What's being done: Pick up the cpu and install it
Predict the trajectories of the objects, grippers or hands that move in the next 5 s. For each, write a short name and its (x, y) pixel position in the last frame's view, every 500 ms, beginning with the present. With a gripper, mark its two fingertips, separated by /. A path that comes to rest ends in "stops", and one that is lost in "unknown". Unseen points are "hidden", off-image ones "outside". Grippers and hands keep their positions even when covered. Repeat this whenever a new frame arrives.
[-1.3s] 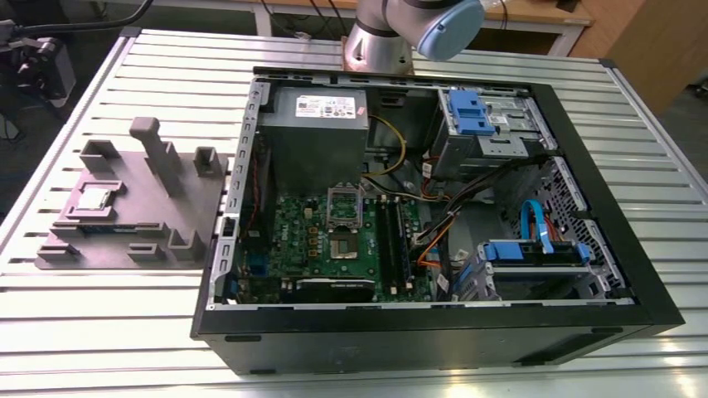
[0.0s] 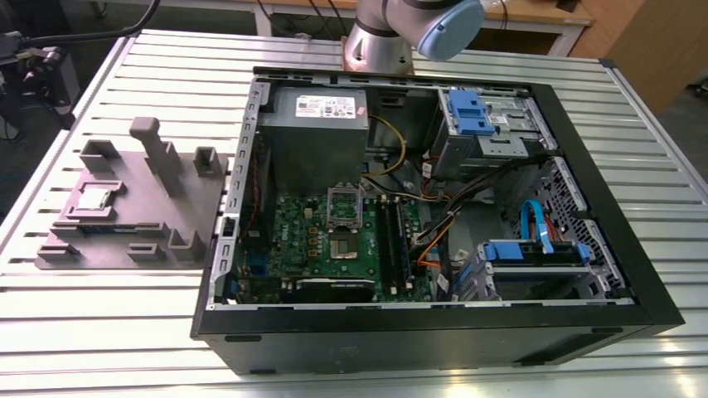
gripper: (71, 131)/(27, 130) (72, 135)/(29, 134) (73, 138)/(29, 137) (73, 138)/(30, 137) (75, 140)/(32, 139) stops

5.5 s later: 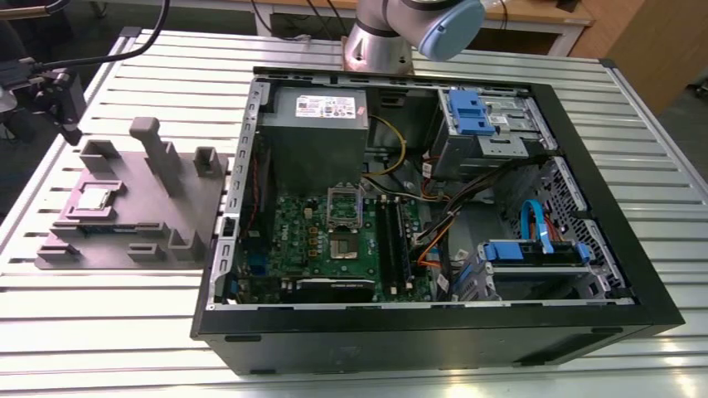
gripper: (78, 146)/(36, 146) (80, 149)/(38, 148) (83, 153)/(42, 152) (85, 155)/(44, 154) stops

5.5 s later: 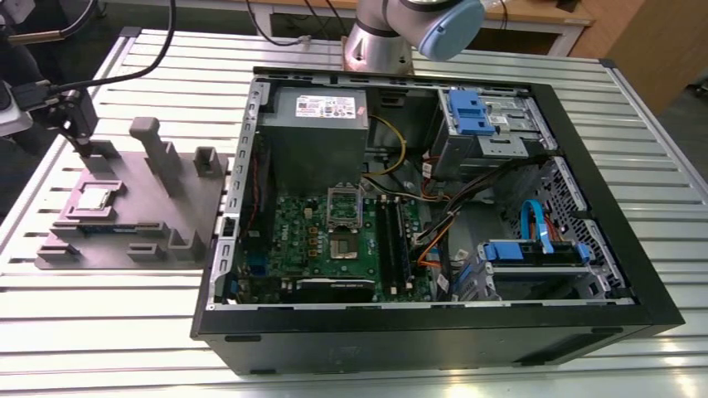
gripper: (90, 159)/(43, 158) (91, 162)/(45, 161) (93, 165)/(47, 165) (94, 166)/(48, 166) (94, 166)/(48, 166) (94, 167)/(48, 167) (97, 168)/(51, 168) (98, 170)/(53, 169) (101, 173)/(56, 172) (103, 176)/(58, 175) (104, 179)/(60, 179)

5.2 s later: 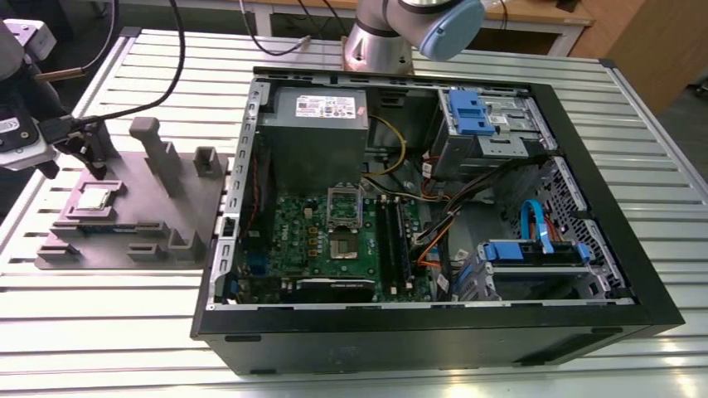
gripper: (104, 180)/(60, 180) (106, 182)/(62, 182) (106, 185)/(63, 184) (106, 187)/(62, 187) (106, 188)/(63, 188) (107, 189)/(64, 189) (108, 191)/(65, 191) (108, 194)/(66, 194) stops

